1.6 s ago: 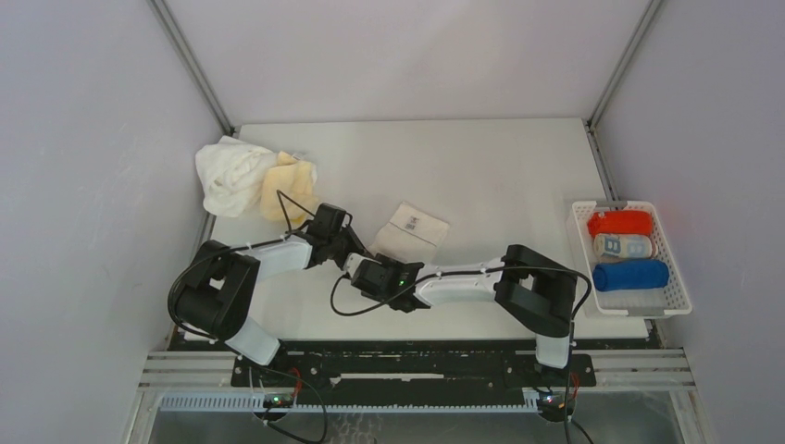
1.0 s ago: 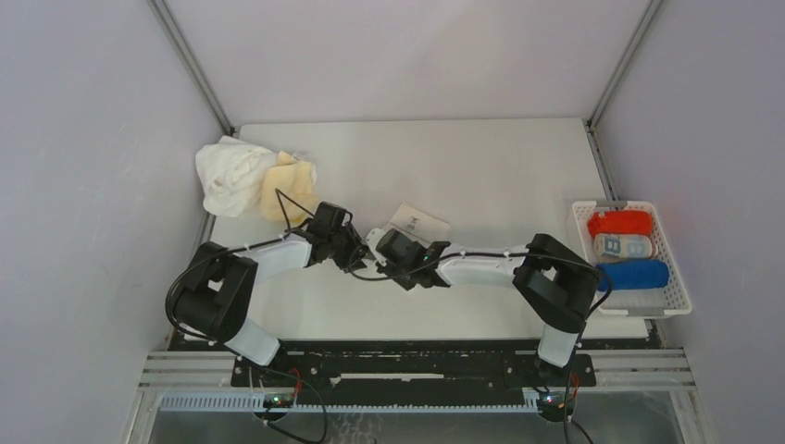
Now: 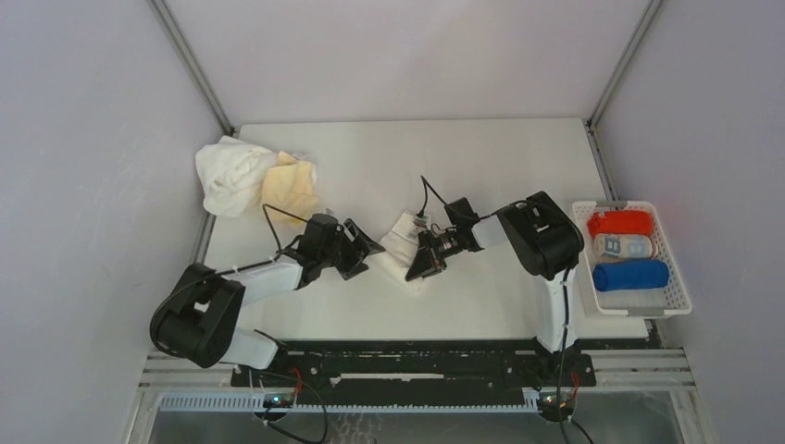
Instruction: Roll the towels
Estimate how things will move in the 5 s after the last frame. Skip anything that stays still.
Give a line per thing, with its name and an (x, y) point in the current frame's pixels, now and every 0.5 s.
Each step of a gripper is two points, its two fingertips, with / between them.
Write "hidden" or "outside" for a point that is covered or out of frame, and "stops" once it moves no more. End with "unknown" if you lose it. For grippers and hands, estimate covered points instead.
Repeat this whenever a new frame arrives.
robot's left gripper: (368, 265)/(383, 249) (379, 262)/(387, 253) (379, 264)/(387, 256) (379, 264)/(388, 256) (381, 263)/(390, 255) (373, 265)/(390, 249) (372, 257)/(388, 238) (383, 263)/(398, 246) (389, 257)/(395, 250) (372, 263)/(379, 258) (367, 270)/(374, 264)
robot's right gripper: (407, 279)/(408, 280) (406, 279)/(408, 280) (396, 289)/(411, 276) (396, 288)/(411, 267) (402, 291)/(410, 275) (406, 276)/(409, 272) (408, 274)/(409, 274) (411, 274)/(412, 275) (408, 273)/(413, 274) (385, 289)/(403, 270) (389, 305)/(401, 283)

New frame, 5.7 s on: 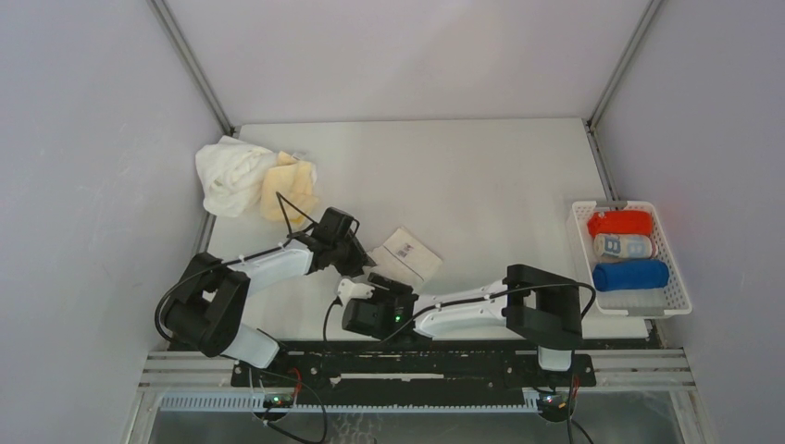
robot's left gripper: (367, 270)/(374, 264) (367, 270)/(375, 264) (352, 262)/(370, 244) (361, 261)/(379, 241) (374, 266)/(392, 249) (386, 259)/(392, 252) (385, 258)/(389, 254) (385, 259)/(390, 255) (385, 259)/(390, 255) (376, 266)/(392, 250) (369, 262)/(384, 241)
robot's right gripper: (388, 304)/(397, 283) (395, 299)/(399, 290) (398, 287)/(402, 282) (411, 281)/(414, 280) (413, 280)/(414, 281) (412, 279)/(415, 281) (406, 279)/(420, 269) (402, 289)/(415, 268) (406, 290)/(412, 273) (407, 284)/(412, 274) (401, 278)/(405, 273)

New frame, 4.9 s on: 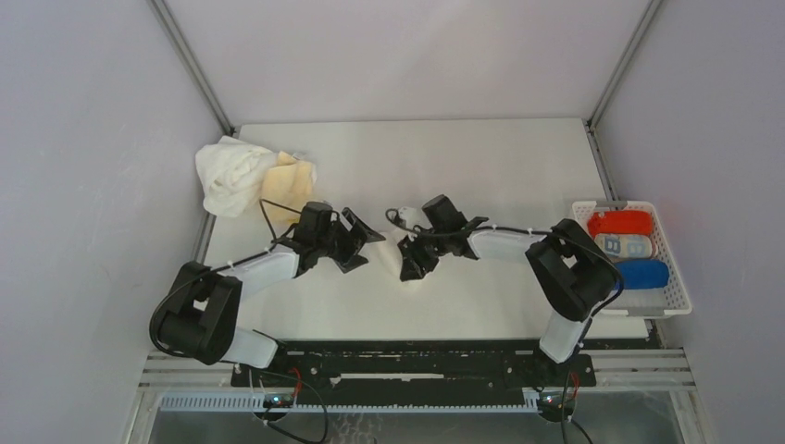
beige towel with label: (402, 259) (402, 264) (404, 264) (404, 265) (404, 264) (402, 262) (401, 263) (392, 267) (392, 271) (389, 271) (385, 270)
robot's left gripper: (368, 259)/(383, 238) (379, 268)/(393, 248) (385, 263)/(393, 254) (383, 263)/(391, 256) (383, 264)/(391, 257) (383, 265)/(392, 256) (364, 249)/(380, 230) (368, 261)/(385, 243) (372, 268)/(388, 252) (375, 265)/(385, 256) (373, 266)/(384, 258)
robot's right gripper: (401, 278)/(406, 271) (405, 280)/(408, 280) (408, 278)/(413, 280) (394, 288)/(417, 262) (396, 301)/(410, 273) (406, 288)/(413, 274) (405, 281)/(410, 274) (400, 282)/(403, 278) (402, 281)/(405, 280) (397, 280)/(411, 271) (387, 290)/(405, 259)

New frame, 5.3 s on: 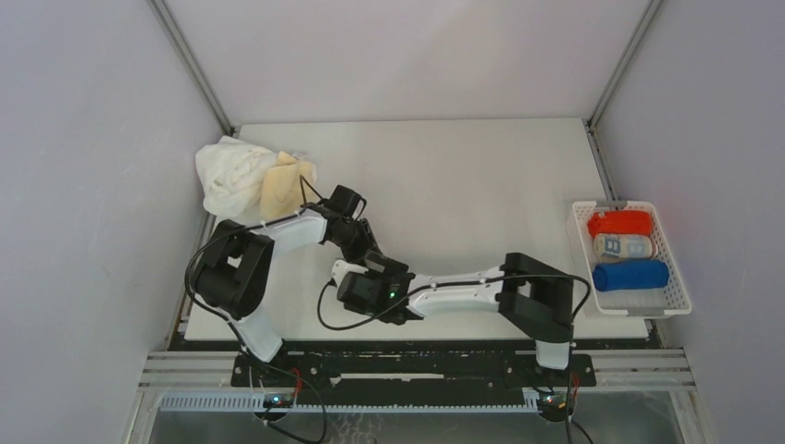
beige towel with label: (383, 270) (376, 270) (374, 270) (375, 266) (403, 268) (444, 251) (512, 255) (603, 284) (645, 289) (680, 293) hidden
robot's left gripper: (373, 269)/(384, 262) (374, 271)/(386, 264) (373, 272)/(386, 265) (361, 271)/(383, 260) (294, 215)/(317, 198) (253, 206)/(283, 192) (268, 222)/(301, 214) stops
robot's right gripper: (379, 296)/(393, 265) (381, 286)/(392, 259) (388, 282)/(396, 263) (392, 282)/(397, 270) (398, 277)/(406, 267) (424, 260)/(434, 258) (526, 233)/(538, 238) (619, 273)/(628, 285) (639, 288)/(646, 299) (646, 293)/(653, 303) (630, 296)/(636, 305)

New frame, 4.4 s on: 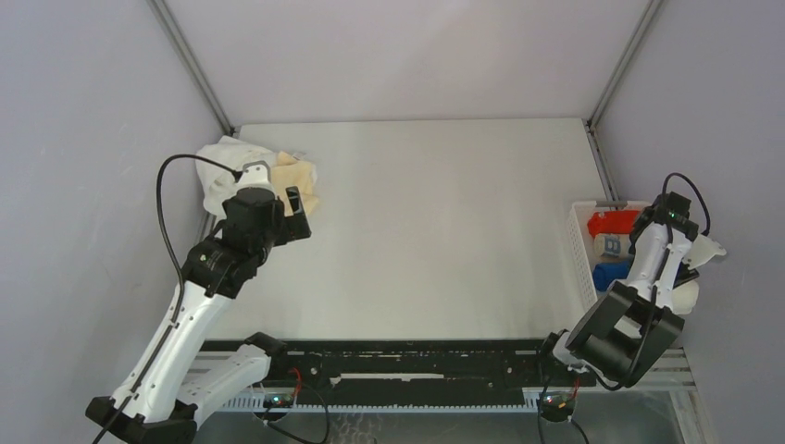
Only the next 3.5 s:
beige towel with label: (682, 293) hidden hidden hidden (654, 307) hidden hidden hidden
robot's left gripper: (263, 224)/(302, 216) (262, 223)/(302, 216) (263, 223)/(303, 216) (262, 223)/(302, 216) (262, 225)/(302, 217) (261, 225)/(301, 217) (250, 225)/(290, 214) (205, 259)/(241, 240)
robot's right gripper: (646, 293)/(653, 303) (632, 296)/(639, 305) (626, 299)/(632, 309) (630, 299)/(636, 309) (630, 296)/(638, 311) (637, 283)/(651, 314) (619, 246)/(641, 283) (584, 217)/(628, 237)

